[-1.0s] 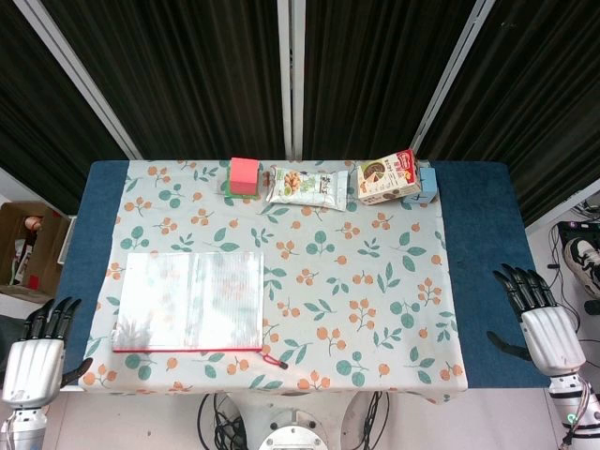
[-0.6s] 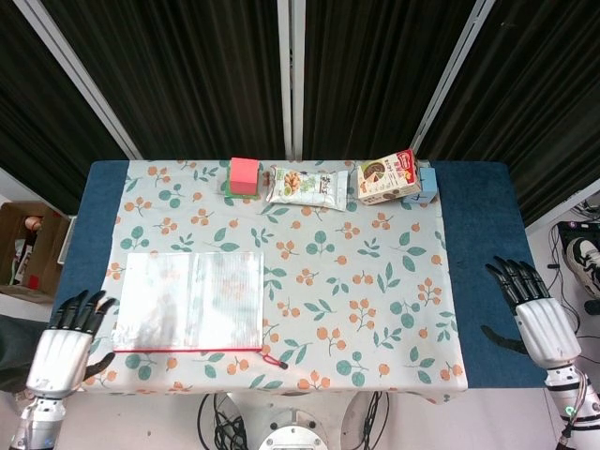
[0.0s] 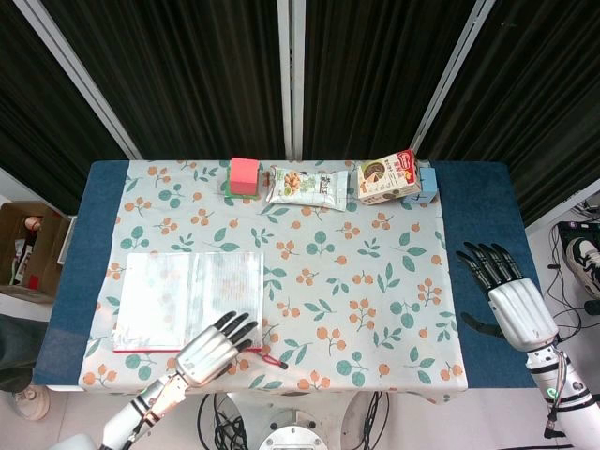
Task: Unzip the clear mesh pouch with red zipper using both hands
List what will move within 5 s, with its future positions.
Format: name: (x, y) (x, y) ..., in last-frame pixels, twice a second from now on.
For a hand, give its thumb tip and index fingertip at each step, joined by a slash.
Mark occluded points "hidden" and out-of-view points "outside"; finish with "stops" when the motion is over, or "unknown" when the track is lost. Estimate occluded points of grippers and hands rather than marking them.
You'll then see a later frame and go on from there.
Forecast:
left robot hand: (238, 360)/(251, 342) (274, 361)/(284, 344) (273, 360)/(280, 345) (275, 361)/(282, 347) (275, 360)/(282, 345) (262, 351)/(272, 335) (241, 335)/(244, 323) (232, 328)/(232, 317) (230, 327)/(229, 316) (229, 326)/(228, 315) (224, 324)/(223, 313)
right robot hand: (461, 314)/(457, 252) (464, 314)/(459, 251) (467, 314)/(464, 251) (469, 314)/(468, 251) (467, 314)/(466, 251) (441, 311)/(431, 250) (369, 310)/(338, 257) (289, 322)/(248, 286) (250, 319)/(229, 302) (237, 317)/(222, 303) (230, 313)/(220, 301)

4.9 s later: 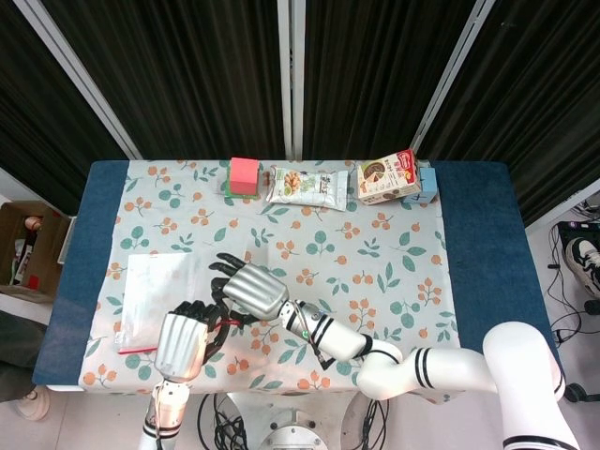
clear mesh pouch with red zipper: (187, 294) (194, 292) (203, 283) (212, 277) (222, 271) (238, 264) (254, 261) (268, 257) (277, 256) (283, 276) (287, 299)
left robot hand: (226, 324)/(225, 314) (218, 323)/(217, 311) (217, 320)/(215, 311) (220, 320)/(217, 312) (221, 320)/(217, 311) (217, 321)/(213, 312) (215, 321)/(212, 312) (211, 319)/(208, 309) (207, 315)/(203, 305) (202, 325)/(198, 273) (162, 310)/(146, 256)
right robot hand: (231, 315)/(219, 302) (230, 306)/(223, 300) (231, 298)/(226, 292) (234, 292)/(230, 286) (238, 285)/(234, 280) (245, 279)/(241, 273) (259, 269)/(256, 262) (272, 258)/(268, 252) (279, 255)/(276, 248) (285, 277)/(282, 271) (325, 323)/(321, 319)

